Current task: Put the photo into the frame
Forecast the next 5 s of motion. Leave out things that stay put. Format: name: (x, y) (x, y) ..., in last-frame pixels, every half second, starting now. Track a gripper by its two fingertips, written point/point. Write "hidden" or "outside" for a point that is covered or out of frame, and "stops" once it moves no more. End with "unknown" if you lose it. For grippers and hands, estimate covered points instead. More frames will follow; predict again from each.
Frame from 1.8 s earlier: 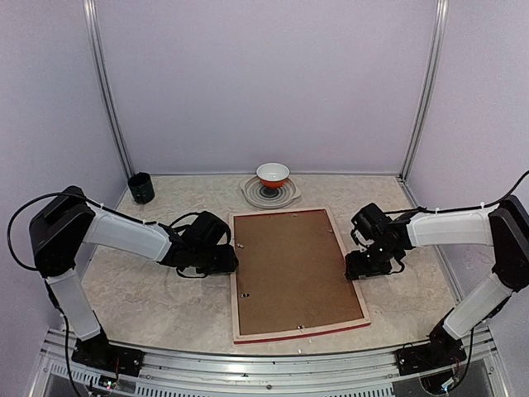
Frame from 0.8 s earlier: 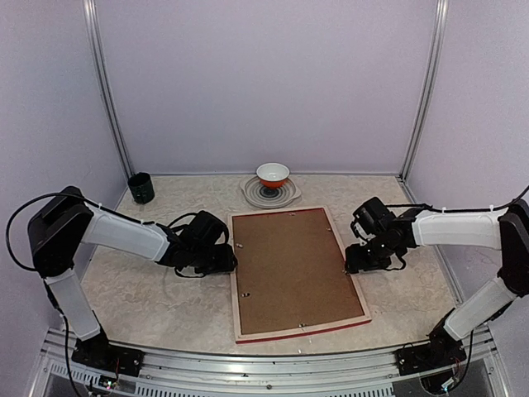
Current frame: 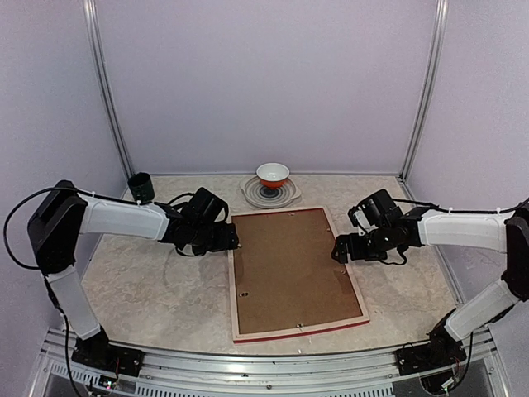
robot's left gripper: (212, 246)/(237, 241) (216, 249)/(238, 246) (218, 247)/(239, 244) (220, 248)/(241, 245) (223, 247)/(240, 244) (227, 247)/(239, 245) (228, 247)/(238, 245) (227, 247)/(236, 245) (227, 246)/(234, 245) (214, 241)/(231, 238) (217, 266)/(233, 265)
robot's right gripper: (333, 255)/(361, 254) (333, 258)/(362, 257) (334, 260)/(362, 258) (334, 262)/(361, 259) (334, 262)/(361, 259) (334, 261)/(361, 259) (334, 261)/(361, 259) (334, 263)/(361, 260) (333, 264)/(359, 262) (332, 264)/(359, 262) (329, 270)/(354, 270)

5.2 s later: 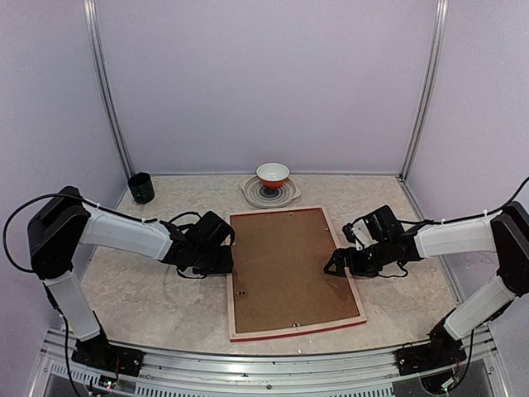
wooden picture frame with red edge: (288, 273) (274, 272) stops
robot's left gripper: (218, 266)/(232, 264) (205, 262)/(221, 260) (205, 273)/(223, 272) (206, 281)/(223, 282) (206, 282)/(223, 285) (208, 284)/(225, 287) (211, 283)/(227, 287) (211, 282)/(223, 284) (212, 281)/(219, 283) (208, 277)/(220, 279) (203, 252)/(223, 253)
robot's right gripper: (325, 271)/(348, 272) (313, 272)/(336, 274) (314, 270)/(337, 271) (314, 269)/(338, 270) (314, 270)/(338, 270) (314, 270)/(338, 270) (314, 270)/(338, 270) (314, 270)/(338, 270) (314, 270)/(338, 270) (315, 270)/(340, 270) (324, 246)/(349, 246)

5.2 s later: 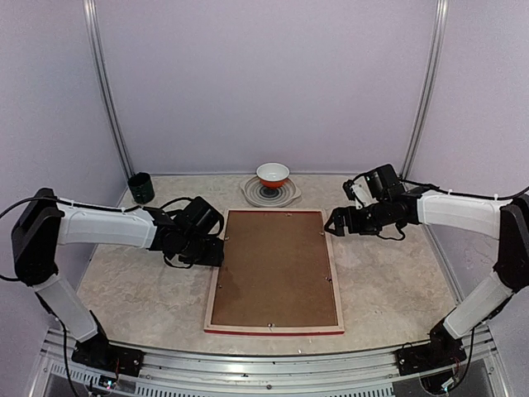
robot's left gripper: (204, 256)/(223, 258) (212, 260)/(229, 261) (213, 262)/(228, 263) (209, 259)/(224, 259) (213, 259)/(222, 259) (215, 261)/(223, 261) (216, 260)/(224, 261) (217, 260)/(225, 260) (217, 260)/(225, 260) (215, 258)/(223, 258) (206, 254)/(219, 254)
robot's right gripper: (326, 228)/(351, 228) (312, 205)/(338, 199) (302, 205)/(321, 190) (295, 217)/(310, 201) (293, 217)/(306, 202) (291, 215)/(301, 201) (290, 214)/(299, 201) (290, 213)/(298, 203) (291, 213)/(296, 206) (293, 217)/(301, 208) (307, 222)/(320, 211)

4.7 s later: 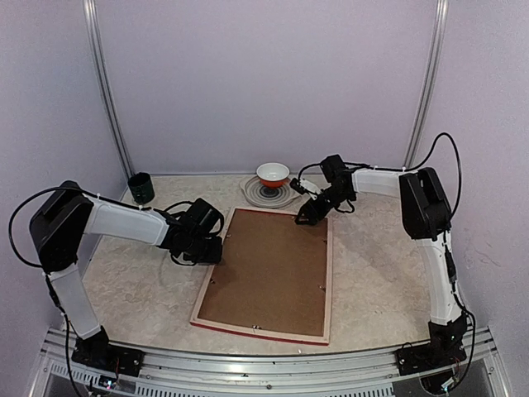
wooden picture frame with red edge: (271, 275) (269, 277) (269, 277) (269, 277) (269, 277) (269, 277) (268, 275) (253, 275) (250, 276) (254, 278) (257, 279)
robot's left gripper: (209, 256)/(220, 256) (203, 252)/(219, 251) (193, 273)/(214, 274) (184, 311)/(207, 314) (177, 320)/(202, 326) (176, 323)/(201, 329) (167, 315)/(192, 320) (156, 312)/(182, 315) (141, 308)/(167, 311) (135, 301)/(161, 303) (148, 281)/(174, 284)
robot's right gripper: (297, 223)/(306, 213) (309, 215)/(324, 202) (312, 211)/(329, 199) (307, 212)/(320, 201) (306, 215)/(319, 204) (302, 220)/(313, 211) (301, 226)/(312, 218) (299, 238)/(310, 229) (299, 252)/(311, 244) (309, 273)/(322, 264) (323, 286)/(338, 278)

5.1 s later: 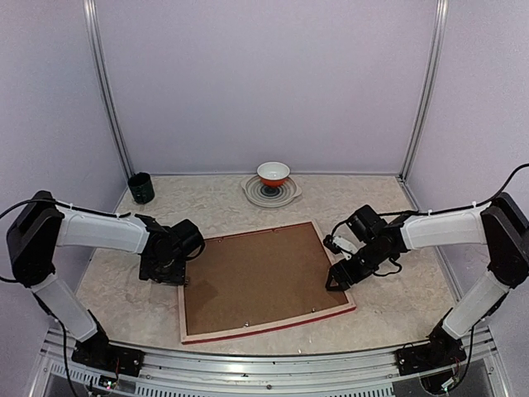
robot's left gripper: (152, 275)/(177, 278) (164, 259)/(190, 258) (172, 251)/(198, 247) (168, 264)/(190, 260) (170, 268)/(189, 265) (170, 269)/(189, 266) (169, 267)/(188, 264) (169, 270)/(187, 267) (174, 268)/(187, 266) (177, 267)/(183, 266) (173, 265)/(184, 263)
robot's right gripper: (325, 288)/(341, 280) (325, 292)/(341, 284) (316, 274)/(334, 265) stops

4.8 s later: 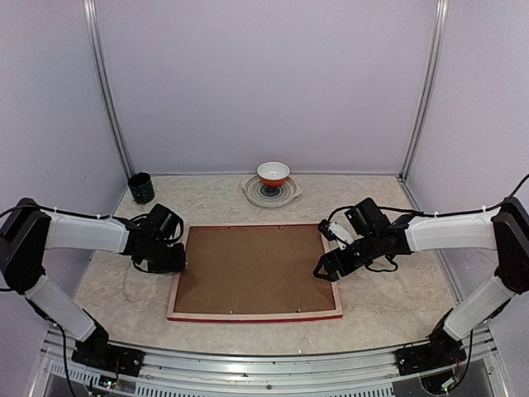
wooden picture frame with red edge: (254, 273) (254, 273) (254, 273) (254, 273) (254, 273) (254, 273) (254, 273) (254, 275) (252, 272) (251, 264) (250, 261)
robot's left gripper: (177, 267)/(183, 266) (163, 254)/(185, 248) (189, 246)/(220, 257) (259, 262)/(274, 296) (266, 299)/(271, 326) (261, 310)/(264, 328) (262, 318)/(263, 324) (263, 319)/(263, 325) (263, 314)/(264, 320) (266, 295)/(268, 301) (267, 286)/(268, 292)
robot's right gripper: (315, 274)/(333, 265) (316, 269)/(338, 260) (322, 261)/(345, 254) (337, 243)/(360, 239) (342, 246)/(365, 241) (345, 243)/(368, 239) (349, 239)/(372, 237) (349, 235)/(370, 231) (344, 244)/(359, 226) (334, 246)/(349, 211) (337, 284)/(342, 241)

